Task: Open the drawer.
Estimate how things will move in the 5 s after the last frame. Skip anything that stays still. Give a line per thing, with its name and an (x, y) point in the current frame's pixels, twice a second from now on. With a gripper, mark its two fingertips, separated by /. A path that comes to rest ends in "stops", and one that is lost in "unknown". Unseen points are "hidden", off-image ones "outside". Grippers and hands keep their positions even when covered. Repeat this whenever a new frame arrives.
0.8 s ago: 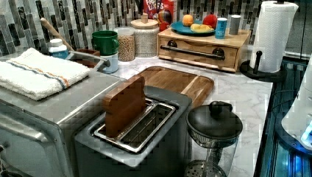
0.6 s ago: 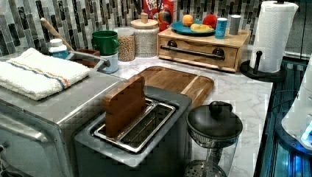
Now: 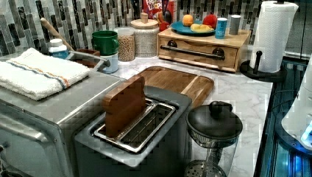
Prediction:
wooden drawer with black handle: (203, 48) (203, 48) (203, 48) (203, 48) (203, 48) (203, 48) (203, 48) (203, 48) (203, 48) (200, 50) (195, 54)
black robot gripper: (136, 18)/(164, 13) (150, 29)/(172, 21) (161, 30)/(179, 22) (172, 31)/(185, 23) (172, 38)/(183, 29) (170, 47)/(181, 36) (175, 56)/(185, 46) (178, 61)/(189, 51) (176, 62)/(189, 52) (172, 63)/(186, 54) (166, 69)/(180, 59)

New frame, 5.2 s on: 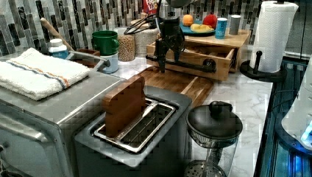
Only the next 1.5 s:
wooden drawer with black handle: (193, 57) (189, 60) stops
black robot gripper: (162, 73)/(176, 63) (157, 78)/(171, 67) (155, 80)/(169, 69) (155, 80)/(169, 69)

